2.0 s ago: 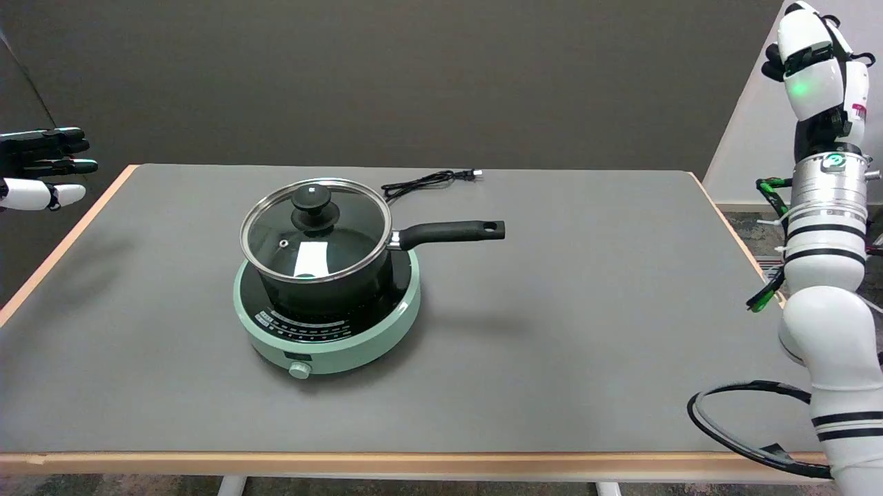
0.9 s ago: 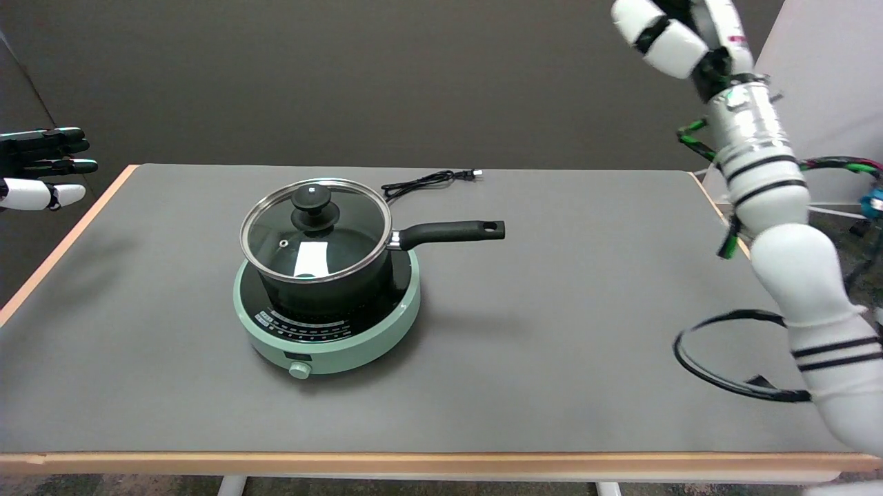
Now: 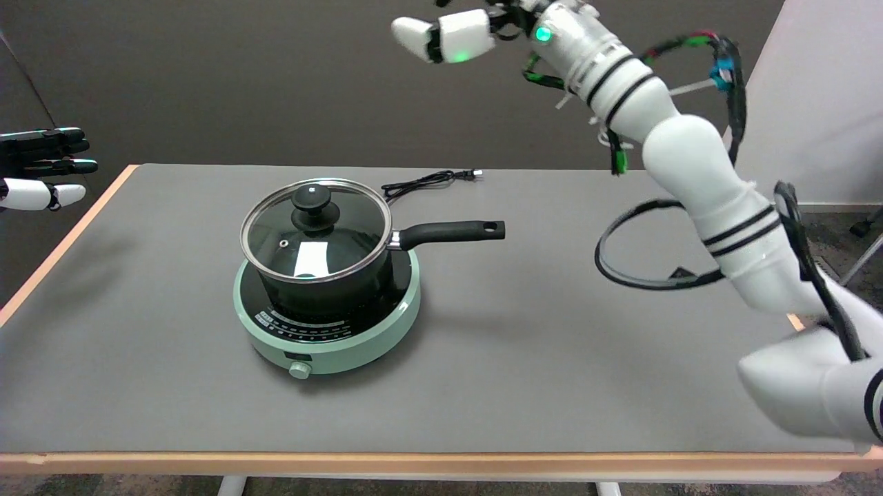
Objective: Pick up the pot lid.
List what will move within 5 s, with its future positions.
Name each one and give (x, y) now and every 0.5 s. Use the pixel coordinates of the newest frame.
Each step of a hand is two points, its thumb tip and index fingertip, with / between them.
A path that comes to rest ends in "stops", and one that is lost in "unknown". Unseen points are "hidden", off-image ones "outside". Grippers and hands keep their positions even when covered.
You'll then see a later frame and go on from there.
right robot hand: (395, 26)/(382, 0) (342, 85)/(294, 6) (320, 141)/(256, 76) (299, 194)/(226, 142) (302, 221)/(233, 169) (312, 227)/(249, 178) (321, 220)/(275, 181) (323, 219)/(287, 186) (326, 217)/(298, 191) (328, 216)/(305, 194) (331, 214)/(307, 191)

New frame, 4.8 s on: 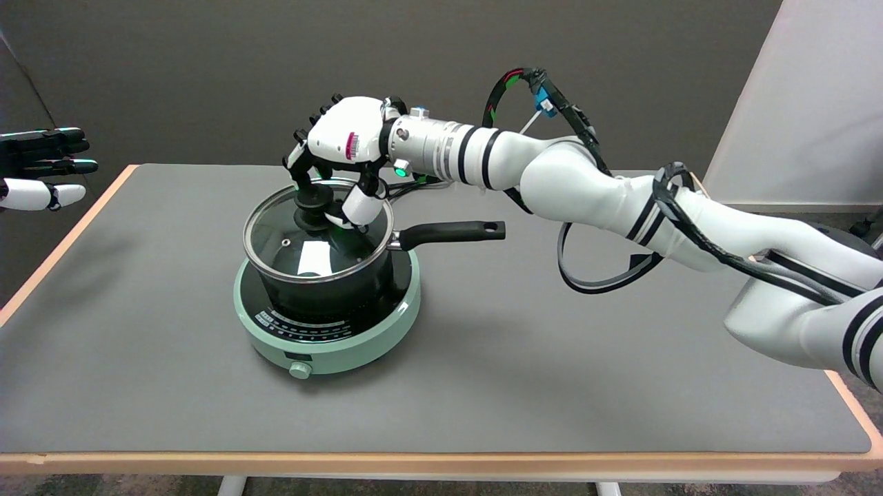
right robot hand: (328, 215)/(306, 193) (334, 212)/(309, 187) (337, 216)/(288, 179) (329, 222)/(279, 184) (321, 227)/(269, 189) (315, 231)/(267, 195) (313, 231)/(274, 201) (316, 227)/(281, 199) (317, 222)/(286, 197) (315, 220)/(289, 198) (317, 219)/(298, 201)

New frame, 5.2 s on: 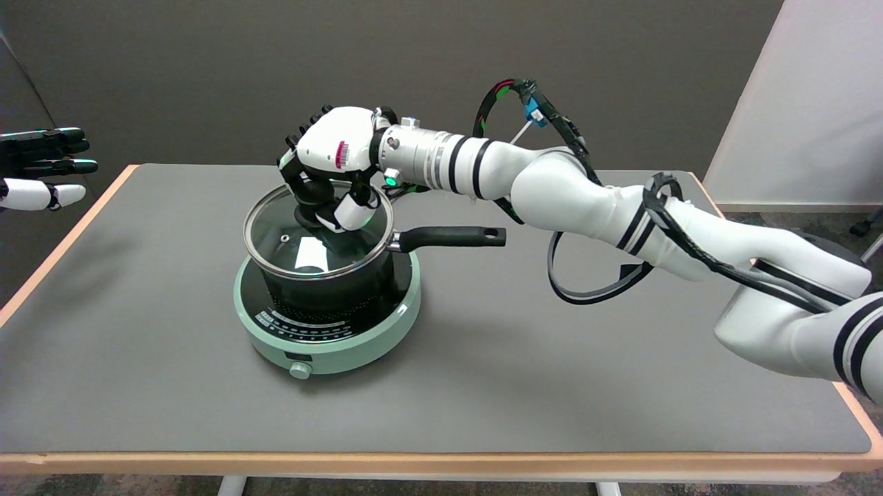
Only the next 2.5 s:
glass pot lid with black knob: (319, 227) (316, 222) (317, 198) (323, 177) (341, 142) (391, 102)
right robot hand: (319, 218)/(304, 203) (319, 216)/(305, 200) (333, 207)/(313, 185) (344, 185)/(326, 166) (363, 152)/(348, 131) (411, 114)/(398, 93)

